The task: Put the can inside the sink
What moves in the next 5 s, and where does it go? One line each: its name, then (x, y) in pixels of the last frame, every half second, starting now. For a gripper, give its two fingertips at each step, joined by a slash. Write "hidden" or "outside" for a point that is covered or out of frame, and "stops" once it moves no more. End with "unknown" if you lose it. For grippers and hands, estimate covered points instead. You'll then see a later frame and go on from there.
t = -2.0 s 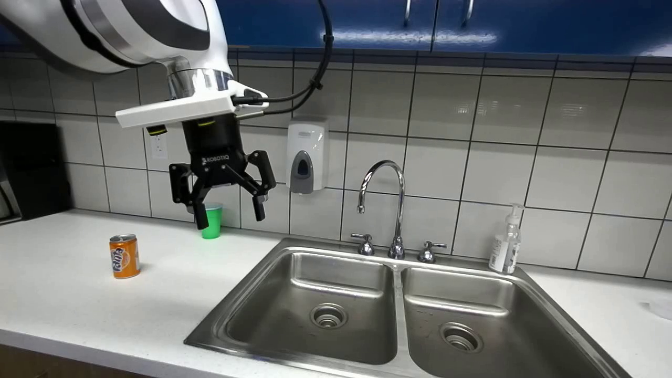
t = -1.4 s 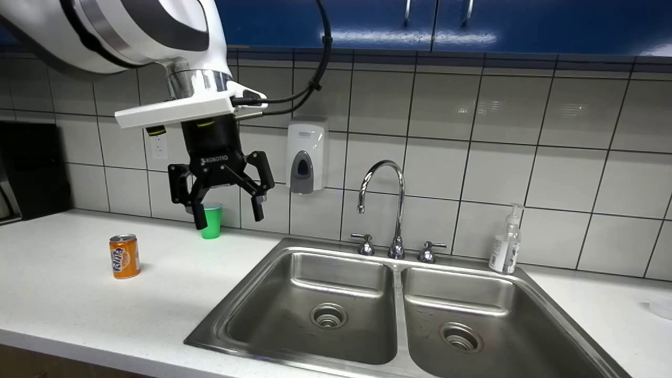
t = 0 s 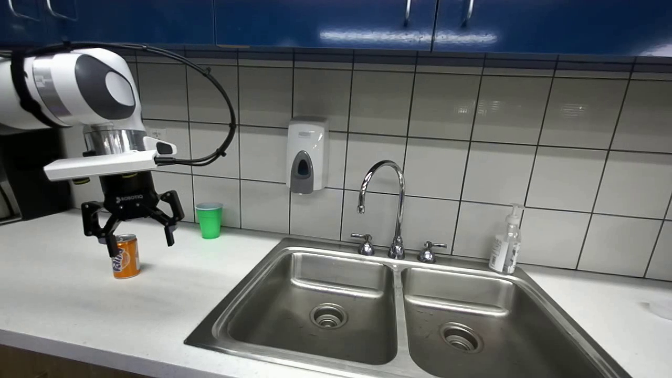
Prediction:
orange soda can: (125, 256) (125, 256) (125, 256) (125, 256) (125, 256) (124, 256) (125, 256) (127, 255) (141, 248) (168, 241) (199, 247)
gripper: (170, 244)/(118, 255) (160, 245)/(110, 256) (153, 250)/(106, 260) (149, 254)/(105, 263) (149, 255)/(106, 265) (145, 255)/(104, 265) (142, 256)/(113, 264) (142, 256)/(113, 264) (151, 246)/(123, 254) (183, 242)/(155, 248) (215, 248)/(187, 254)

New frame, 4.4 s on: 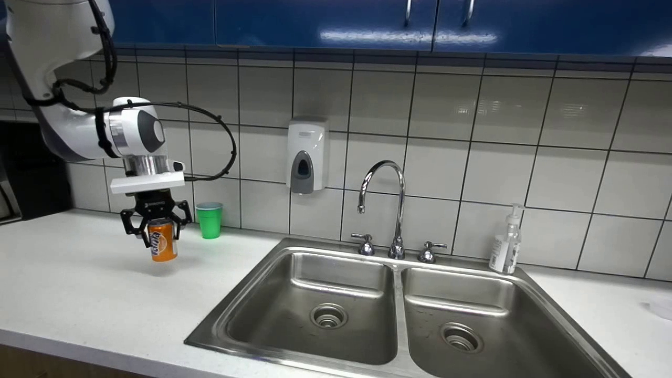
orange soda can: (162, 239) (192, 245) (223, 252) (253, 258) (274, 272) (291, 286) (297, 301) (298, 317) (297, 331) (294, 340) (291, 347)
gripper: (176, 241)/(149, 248) (208, 247)/(181, 252) (239, 253)/(212, 257) (268, 261)/(241, 264) (290, 275)/(261, 277) (307, 289)/(279, 291) (314, 306)/(286, 307) (316, 325)/(287, 326) (312, 336)/(284, 336) (306, 348)/(279, 346) (303, 361)/(275, 358)

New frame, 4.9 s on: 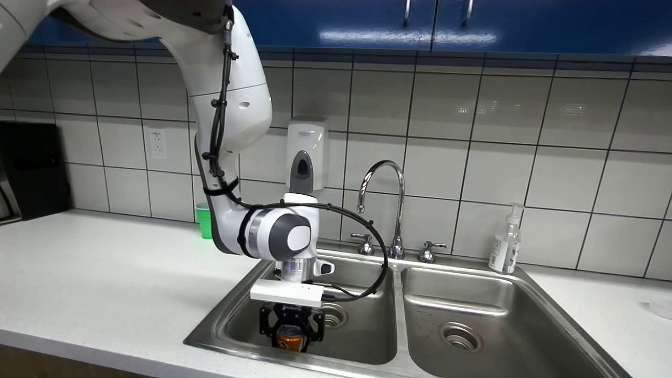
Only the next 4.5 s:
gripper: (303, 358)/(276, 355) (303, 361)/(275, 358) (307, 361)/(269, 357) (311, 351)/(273, 347) (316, 329)/(278, 326) (312, 306)/(275, 306) (291, 280)/(252, 287) (262, 264)/(221, 273) (227, 256)/(185, 264) (218, 254)/(176, 261)

